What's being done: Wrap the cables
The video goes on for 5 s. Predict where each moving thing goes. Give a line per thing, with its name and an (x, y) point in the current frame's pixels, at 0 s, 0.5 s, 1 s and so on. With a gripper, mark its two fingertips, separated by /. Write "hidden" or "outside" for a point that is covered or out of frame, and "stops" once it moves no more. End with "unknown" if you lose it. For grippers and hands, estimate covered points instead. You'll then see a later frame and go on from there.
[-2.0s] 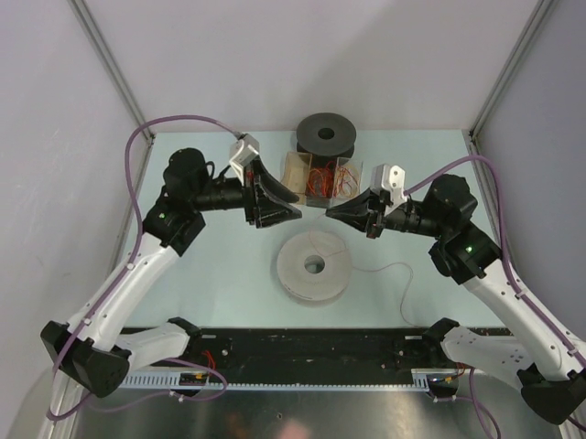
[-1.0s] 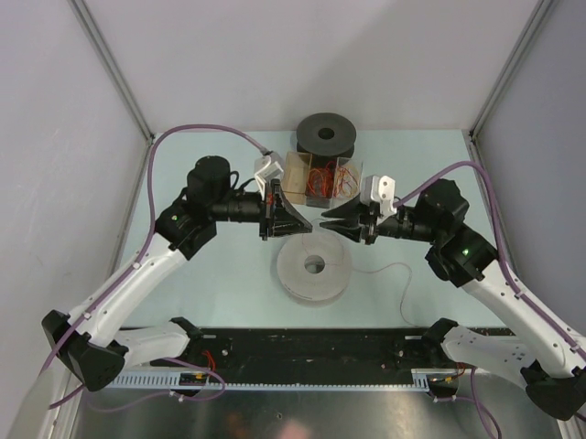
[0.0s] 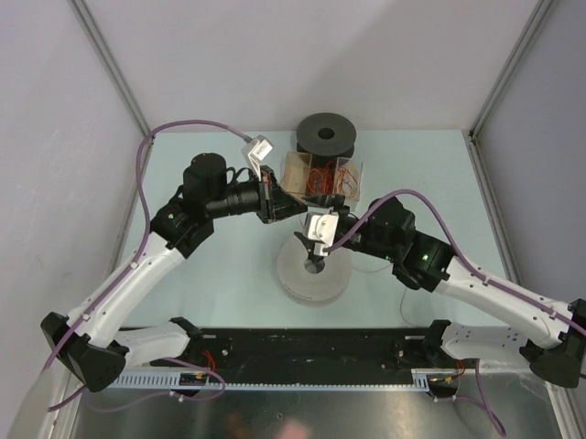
white spool: (314, 267) (314, 267) (314, 267) (314, 265) (313, 258) (312, 250) (306, 257) (299, 264) stops
thin pink cable: (377, 270) (377, 270) (373, 270) (364, 269) (369, 268) (374, 267) (386, 266) (400, 264) (401, 265) (396, 265) (393, 264)
robot's left gripper: (307, 207)/(307, 207) (304, 208)/(304, 208) (283, 194)/(296, 206) (272, 247)/(286, 249) (291, 266)/(295, 266) (290, 256)/(290, 256) (283, 274)/(283, 274) (278, 251)/(280, 280) (251, 206)/(263, 241) (272, 213)/(276, 242) (292, 239)/(292, 256)
robot's right gripper: (295, 231)/(301, 199) (302, 211)/(302, 211) (326, 197)/(326, 197) (399, 177)/(399, 177) (409, 189)/(409, 189) (385, 200)/(385, 200) (359, 222)/(359, 222) (340, 237)/(340, 237) (329, 253)/(329, 253) (321, 257)/(321, 257) (313, 259)/(313, 259)

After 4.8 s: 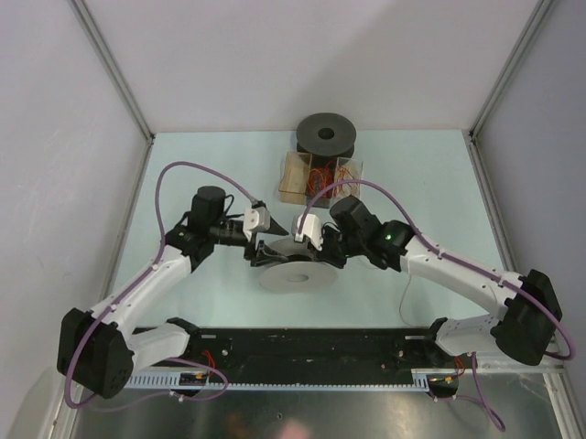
white spool: (298, 264) (298, 264) (298, 264) (298, 264) (298, 264) (297, 263) (294, 259) (290, 251) (288, 244) (284, 241) (280, 239)
thin pink cable: (394, 264) (392, 265) (390, 265) (389, 265) (389, 265) (389, 265) (389, 265) (388, 266) (386, 266) stops
robot's left gripper: (288, 235)/(288, 258) (298, 239)/(297, 254) (302, 244)/(301, 258) (304, 241)/(302, 256) (304, 246)/(304, 247) (302, 243)/(302, 243) (299, 241)/(299, 241) (289, 228)/(289, 228) (287, 229)/(287, 229) (283, 225)/(283, 225) (279, 222)/(279, 222)
robot's right gripper: (315, 258)/(315, 258) (310, 258)/(310, 258) (307, 257)/(307, 257) (307, 256)/(307, 256) (307, 254)/(307, 254) (311, 255)/(313, 248) (333, 249)/(343, 224) (354, 252)/(361, 221) (331, 253)/(334, 226) (330, 239)/(331, 237) (334, 239)/(334, 239)

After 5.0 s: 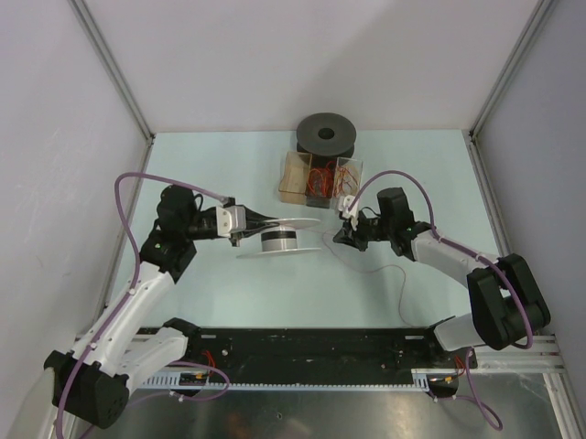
white spool: (279, 239) (279, 226) (277, 183) (274, 174) (266, 172) (259, 161) (258, 176) (269, 217) (278, 233) (272, 198) (265, 165)
thin pink cable: (382, 267) (375, 269) (354, 277) (348, 273) (348, 271) (343, 262) (319, 249) (326, 220) (356, 219) (335, 210) (313, 208)
robot's left gripper: (279, 222)/(279, 222) (278, 215)/(278, 215) (266, 150)/(266, 150) (256, 146)/(256, 146) (247, 149)/(247, 149) (232, 134)/(232, 134) (240, 151)/(240, 151) (261, 193)/(261, 193) (276, 212)/(276, 212) (267, 192)/(267, 192) (236, 146)/(236, 146)
robot's right gripper: (334, 239)/(334, 239) (334, 245)/(341, 224) (344, 229)/(358, 201) (345, 282)/(349, 255) (333, 274)/(337, 256) (336, 262)/(336, 262) (318, 249)/(318, 249) (310, 183)/(310, 183) (357, 141)/(357, 141) (375, 163)/(375, 163) (326, 229)/(326, 229)

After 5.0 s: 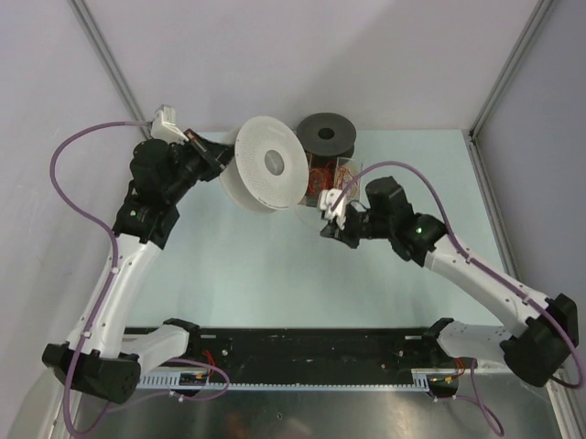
white spool: (265, 165) (274, 183) (283, 201) (277, 225) (277, 234) (278, 199) (277, 182) (270, 174) (270, 179) (266, 181) (261, 183)
thin pink cable: (309, 219) (301, 213) (292, 206) (294, 196) (304, 193) (302, 204) (269, 239) (266, 218) (267, 222) (267, 231) (267, 239)
robot's left gripper: (235, 147)/(235, 147) (253, 176)/(253, 176) (263, 181)/(263, 181) (270, 202)/(270, 202) (270, 209)/(270, 209) (257, 160)/(257, 160) (253, 152)/(253, 152) (244, 153)/(244, 153) (247, 156)/(247, 156) (247, 154)/(247, 154) (232, 150)/(232, 150)
robot's right gripper: (321, 232)/(321, 232) (297, 208)/(297, 208) (283, 200)/(283, 200) (285, 173)/(288, 164) (336, 153)/(339, 148) (332, 206)/(339, 185) (323, 219)/(339, 191) (320, 235)/(338, 221) (312, 244)/(327, 231) (317, 241)/(317, 241) (315, 246)/(315, 246)

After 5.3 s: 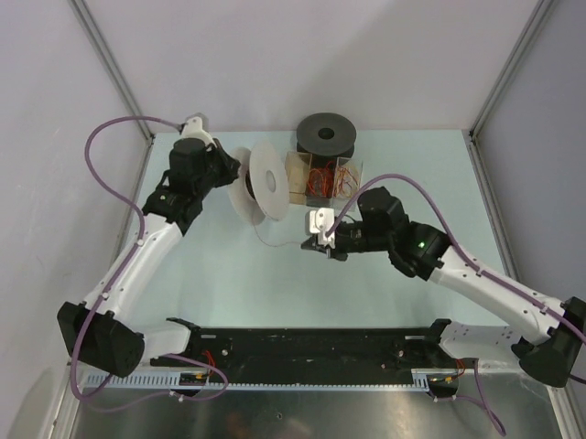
white spool: (258, 184) (272, 222) (276, 216) (274, 189) (271, 176) (282, 180) (329, 176) (410, 198) (433, 221) (438, 221) (439, 214)
thin pink cable: (267, 243) (281, 202) hidden hidden hidden hidden hidden hidden hidden hidden hidden
robot's left gripper: (238, 162)/(238, 162) (262, 201)/(262, 201) (269, 199)/(269, 199) (247, 163)/(247, 163) (244, 168)/(244, 168) (255, 174)/(255, 174) (300, 169)/(300, 169) (394, 186)/(394, 186) (419, 207)/(419, 207) (424, 209)/(424, 209) (412, 224)/(420, 220)
robot's right gripper: (302, 245)/(302, 245) (298, 168)/(298, 168) (327, 155)/(327, 155) (320, 190)/(320, 190) (293, 203)/(293, 203) (285, 200)/(285, 200) (327, 197)/(327, 197) (413, 224)/(413, 224) (454, 254)/(454, 254) (464, 255)/(464, 255) (452, 238)/(452, 238)

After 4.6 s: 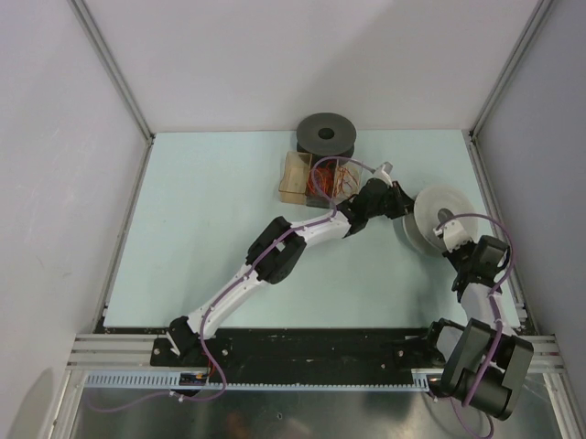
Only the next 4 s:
white spool: (439, 220) (439, 212) (435, 201) (432, 187) (426, 164) (422, 148) stops
robot's left gripper: (421, 210)/(422, 209) (410, 227)/(420, 222) (404, 235)/(418, 228) (388, 242)/(404, 237) (371, 226)/(386, 223) (360, 216)/(376, 217) (340, 212)/(359, 216) (301, 187)/(322, 191) (222, 171)/(248, 174)
robot's right gripper: (463, 253)/(463, 253) (450, 237)/(450, 237) (444, 230)/(444, 230) (440, 216)/(441, 215) (432, 181)/(432, 181) (430, 176)/(433, 175) (433, 175)/(448, 171) (443, 169)/(477, 160) (384, 183)/(413, 170)

